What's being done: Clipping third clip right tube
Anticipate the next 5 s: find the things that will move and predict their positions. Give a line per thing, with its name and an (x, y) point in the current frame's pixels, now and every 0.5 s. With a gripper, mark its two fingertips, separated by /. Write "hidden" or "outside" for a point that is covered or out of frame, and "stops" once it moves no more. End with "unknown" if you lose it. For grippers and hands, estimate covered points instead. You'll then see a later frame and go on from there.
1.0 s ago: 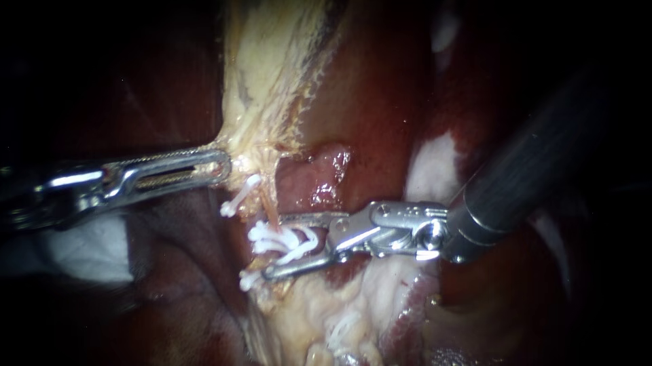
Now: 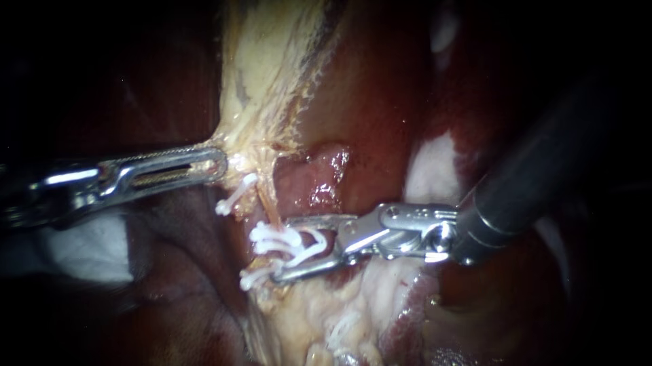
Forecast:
white surgical clip: (304, 247) (318, 232) (333, 218) (314, 219) (295, 221) (281, 228) (274, 240) (269, 238) (267, 220) (262, 200) (255, 189)
right gripper: (283, 223)/(275, 278) (294, 208)/(289, 263) (306, 194)/(303, 249) (288, 195)/(284, 251) (270, 197)/(265, 252) (257, 203)/(250, 260) (249, 216)/(241, 274) (243, 214)/(234, 273) (242, 195)/(233, 252) (234, 185)/(226, 223) (221, 188)/(219, 200)

